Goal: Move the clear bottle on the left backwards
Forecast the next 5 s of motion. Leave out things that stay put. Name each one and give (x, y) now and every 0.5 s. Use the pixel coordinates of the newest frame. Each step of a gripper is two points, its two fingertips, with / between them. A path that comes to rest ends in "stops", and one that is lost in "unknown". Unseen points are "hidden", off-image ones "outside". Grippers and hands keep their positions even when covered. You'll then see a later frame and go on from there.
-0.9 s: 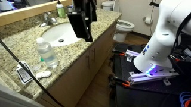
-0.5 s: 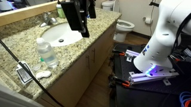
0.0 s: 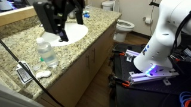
clear plastic bottle: (48, 54) (48, 54) (48, 54) (48, 54) (48, 54) (48, 54) (49, 53) (38, 40) (26, 0) (27, 0) (13, 1)
black two-finger gripper: (65, 41)/(81, 24) (41, 39)/(64, 29) (35, 42)/(60, 33) (29, 46)/(55, 37) (32, 49)/(56, 40) (36, 51)/(57, 42) (39, 51)/(56, 44) (26, 35)/(46, 32) outside outside outside

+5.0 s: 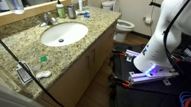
clear plastic bottle: (13, 1) (21, 10) (25, 16) (24, 20) (27, 23) (33, 23) (30, 24) (24, 27) (25, 26) (26, 22) (31, 26)
black two-finger gripper: outside outside (24, 11)/(21, 8) (23, 16)/(22, 12) (24, 19)/(25, 14) (29, 19)/(32, 14) (26, 21)/(31, 16) (19, 25)/(23, 19) (21, 24)/(24, 18) (20, 19)/(25, 13) (25, 23)/(30, 17)

